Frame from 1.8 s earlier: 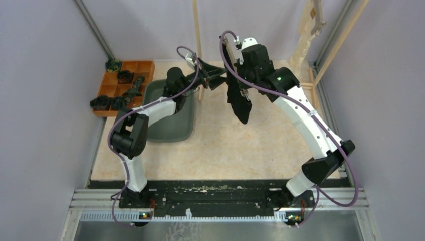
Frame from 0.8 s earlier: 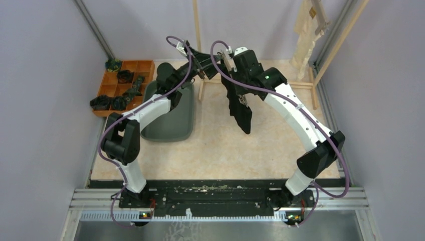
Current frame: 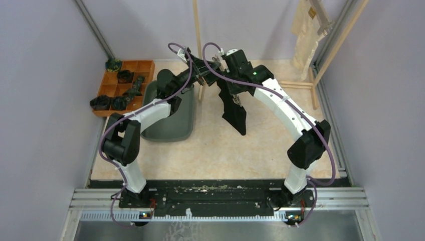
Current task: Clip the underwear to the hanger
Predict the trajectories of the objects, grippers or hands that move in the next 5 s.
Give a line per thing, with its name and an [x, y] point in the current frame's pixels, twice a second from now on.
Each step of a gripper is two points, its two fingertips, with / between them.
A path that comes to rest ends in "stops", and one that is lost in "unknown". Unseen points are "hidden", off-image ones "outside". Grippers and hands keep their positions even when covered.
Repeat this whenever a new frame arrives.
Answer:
black underwear: [232, 103] [230, 102] [229, 101] [228, 101] [233, 68] [254, 52] [262, 41] [268, 31] [271, 19] [274, 11] [281, 8]
wooden clip hanger: [228, 80] [227, 80] [226, 80] [226, 80] [239, 48] [255, 32] [268, 22] [276, 14] [279, 7] [280, 3] hidden
robot's left gripper: [223, 72]/[220, 64] [224, 69]/[221, 62] [226, 70]/[223, 62] [228, 67]/[225, 59] [215, 61]/[212, 52] [210, 69]/[208, 62] [207, 68]/[208, 62] [203, 67]/[205, 60] [201, 73]/[203, 67] [200, 80]/[201, 75] [200, 84]/[202, 79]
robot's right gripper: [233, 90]/[233, 89] [231, 89]/[232, 89] [229, 89]/[230, 89] [229, 89]/[230, 89] [241, 66]/[241, 66] [260, 51]/[260, 51] [268, 38]/[268, 38] [278, 29]/[278, 29] [282, 16]/[283, 16] [278, 10]/[278, 10] [285, 0]/[286, 0]

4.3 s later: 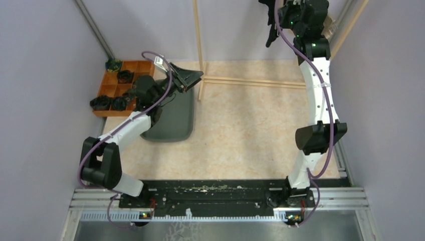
black underwear: [272, 12] [278, 9] [284, 7] [285, 7] [288, 5] [289, 5] [286, 8] [282, 17] [287, 29] [290, 37] [290, 38]
wooden clip hanger: [280, 3] hidden hidden hidden hidden hidden hidden [292, 3] [296, 6] [300, 7] [302, 10]
robot's left gripper: [200, 77]/[202, 72] [200, 84]/[201, 79] [200, 84]/[202, 79] [200, 85]/[202, 80] [200, 85]/[202, 80] [200, 85]/[202, 80] [200, 85]/[202, 80] [200, 87]/[202, 81] [199, 87]/[201, 82] [196, 86]/[202, 80] [192, 84]/[200, 79]
robot's right gripper: [279, 10]/[280, 10] [281, 4]/[281, 4] outside outside outside outside outside [293, 1]/[296, 2] [291, 3]/[303, 6] [302, 3]/[323, 10] [277, 48]/[298, 52]

